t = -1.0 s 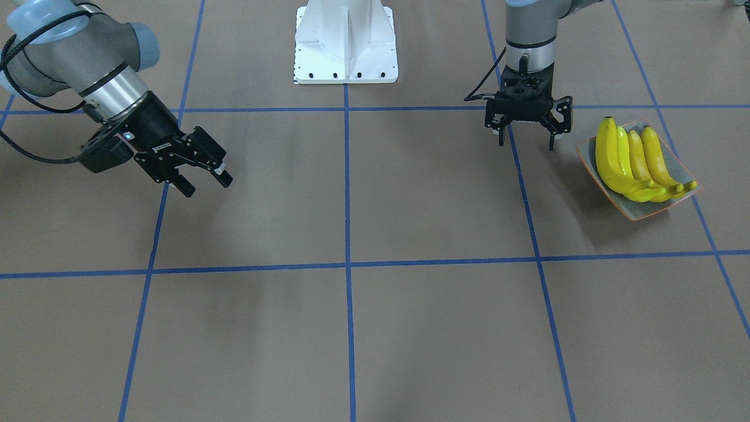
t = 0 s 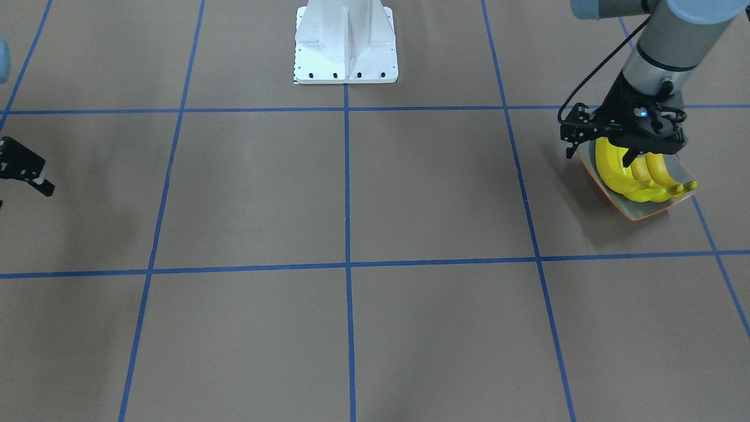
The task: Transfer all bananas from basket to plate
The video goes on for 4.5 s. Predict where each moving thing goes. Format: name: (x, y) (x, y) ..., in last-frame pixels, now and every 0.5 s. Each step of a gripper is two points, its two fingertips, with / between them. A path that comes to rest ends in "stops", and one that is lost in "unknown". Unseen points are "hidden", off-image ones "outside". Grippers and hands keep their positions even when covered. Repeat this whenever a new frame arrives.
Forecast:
robot's left gripper: (627, 166)/(575, 158) (651, 171)/(602, 163) (678, 166)/(630, 160) (710, 163)/(662, 160) (728, 167)/(680, 160) stops
robot's right gripper: (45, 191)/outside outside outside outside outside outside stops

